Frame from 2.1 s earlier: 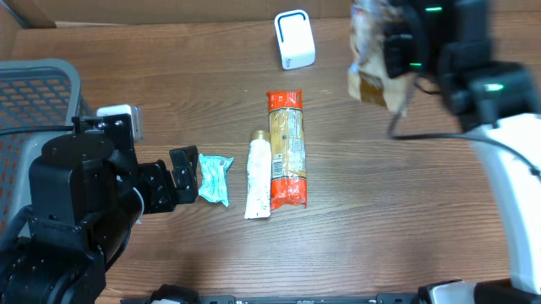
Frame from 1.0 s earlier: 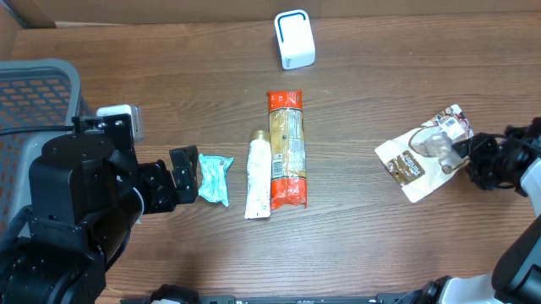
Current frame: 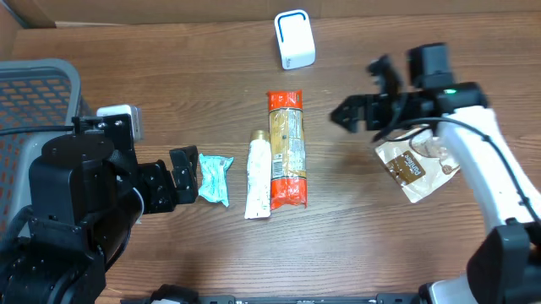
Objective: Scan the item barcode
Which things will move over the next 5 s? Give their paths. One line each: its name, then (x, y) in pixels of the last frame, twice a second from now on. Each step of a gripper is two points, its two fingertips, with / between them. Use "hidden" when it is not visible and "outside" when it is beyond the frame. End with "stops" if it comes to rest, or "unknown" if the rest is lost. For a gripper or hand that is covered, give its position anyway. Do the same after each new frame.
spaghetti pack with orange ends: (287, 149) (287, 149) (286, 149) (277, 151) (280, 155) (297, 157) (309, 159) (306, 163) (301, 165) (298, 167) (303, 147)
robot's right gripper: (330, 120)/(360, 116) (296, 142)/(322, 140) (281, 148)/(306, 147) (282, 149)/(289, 150) (282, 155)/(285, 155) (302, 142)/(303, 143) (323, 149)/(325, 149) (286, 176)/(312, 165) (296, 187)/(324, 175) (303, 190)/(309, 188) (303, 176)/(305, 176)

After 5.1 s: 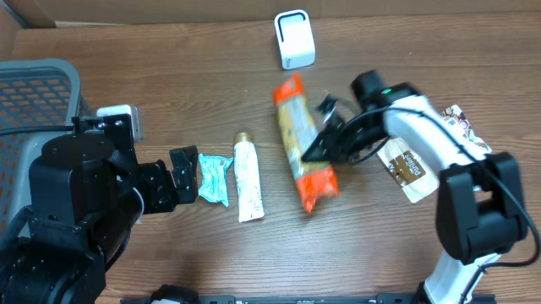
spaghetti pack with orange ends: (304, 142) (318, 106) (332, 69) (329, 49) (303, 35) (286, 13) (272, 27) (270, 24) (287, 29) (420, 40) (434, 87)
robot's right gripper: (305, 160)/(307, 160) (322, 111)/(322, 112) (330, 81)/(330, 81) (322, 75)/(323, 74) (297, 51)/(299, 48) (299, 16)/(301, 13) (295, 31)/(296, 28) (294, 26)/(295, 24) (303, 41)/(304, 38) (433, 44)/(436, 45) (411, 112)/(413, 114)

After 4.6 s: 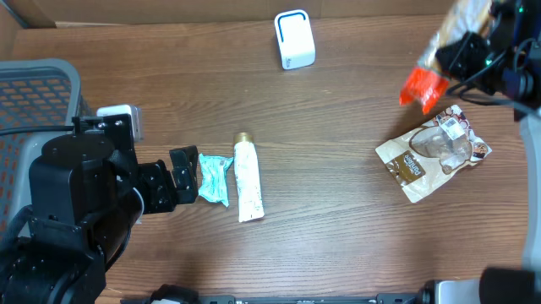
spaghetti pack with orange ends: (452, 42) (429, 99) (423, 113) stops
white tube with gold cap: (249, 178) (249, 178) (249, 178) (249, 178) (249, 178) (249, 178) (249, 178) (254, 176) (270, 164) (310, 118) (329, 88)
robot's right gripper: (438, 61)/(441, 63) (408, 116)/(411, 119) (421, 120)/(440, 143) (392, 81)/(420, 99) (275, 132)/(307, 130) (242, 170)/(271, 163) (240, 186)/(268, 179) (250, 184)/(251, 184) (269, 173)/(270, 173) (311, 121)/(312, 121) (329, 116)/(329, 115)

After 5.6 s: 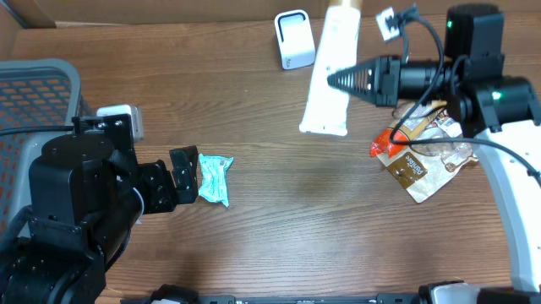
white tube with gold cap: (334, 65) hidden hidden (314, 22) (309, 30) hidden hidden (421, 94) (432, 131) (427, 137) (427, 137)
robot's right gripper: (330, 77)/(330, 76) (311, 55)/(312, 55) (323, 17)/(324, 17) (318, 32)/(318, 31) (318, 36)/(319, 35) (325, 48)/(325, 47) (345, 34)/(346, 34) (432, 106)/(433, 107) (426, 134)/(439, 144) (423, 107)/(441, 119) (276, 122)/(297, 123)

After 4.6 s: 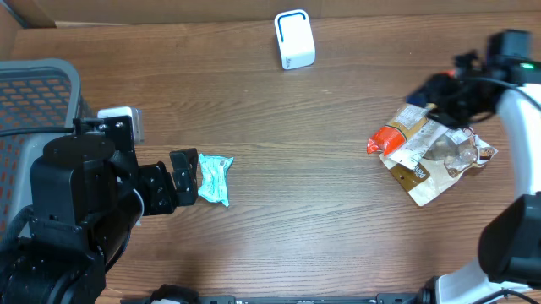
small teal packet: (215, 179) (215, 179) (214, 179) (218, 181) (259, 177) (282, 174) (281, 174) (279, 175) (279, 180) (292, 150) (306, 103)
robot's right gripper: (401, 100)/(419, 112) (258, 137)/(278, 137) (218, 191)/(232, 189) (225, 202)/(228, 201) (292, 190)/(297, 188) (307, 143)/(321, 137) (284, 166)/(305, 147) (282, 176)/(295, 162) (283, 170)/(286, 168) (291, 144)/(292, 144) (362, 77)/(363, 77)

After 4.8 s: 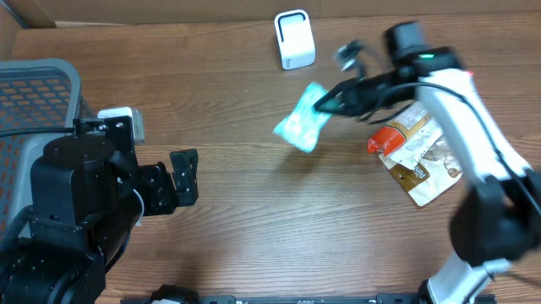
small teal packet: (305, 117) (307, 83) (308, 54) (306, 48) hidden (302, 9) (298, 10) (297, 9) (298, 3) (346, 45) (383, 91)
robot's right gripper: (323, 103)/(323, 103) (358, 64)/(358, 64) (325, 52)/(325, 52) (325, 21)/(326, 20) (314, 3)/(314, 3) (297, 11)/(298, 11) (297, 10)/(298, 10) (297, 12)/(297, 12) (306, 8)/(307, 8) (403, 62)/(404, 62) (447, 117)/(449, 118)

